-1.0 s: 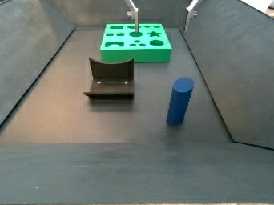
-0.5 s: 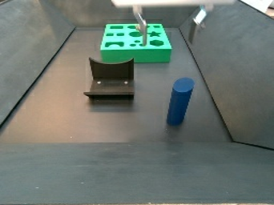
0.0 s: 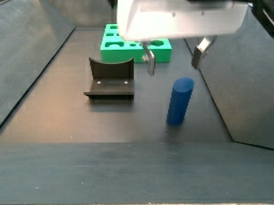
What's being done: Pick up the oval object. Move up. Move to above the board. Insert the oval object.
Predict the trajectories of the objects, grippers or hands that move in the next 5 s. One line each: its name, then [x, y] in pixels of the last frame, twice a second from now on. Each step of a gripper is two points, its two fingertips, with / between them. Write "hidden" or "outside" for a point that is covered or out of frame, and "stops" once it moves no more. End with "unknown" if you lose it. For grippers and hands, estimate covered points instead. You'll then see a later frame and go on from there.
blue oval peg: [180, 101] [180, 101] [180, 101] [180, 101] [180, 100] [181, 99] [183, 97] [186, 84] [185, 61] [186, 32] [180, 9]
gripper: [154, 74]/[191, 69] [161, 91]/[193, 80] [171, 107]/[194, 90] [174, 110]/[197, 92] [178, 101]/[188, 93] [179, 101]/[189, 93] [180, 101]/[190, 93] [182, 85]/[193, 78] [179, 62]/[191, 56] [179, 29]/[193, 25] outside

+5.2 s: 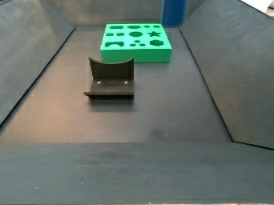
blue oval peg: [175, 1] [164, 0] hidden hidden hidden hidden hidden [134, 1] [132, 5] [133, 10] [136, 18]
gripper: outside outside outside outside outside outside outside outside [126, 1]/[136, 1] [127, 9]/[136, 10] [131, 13]/[140, 14]

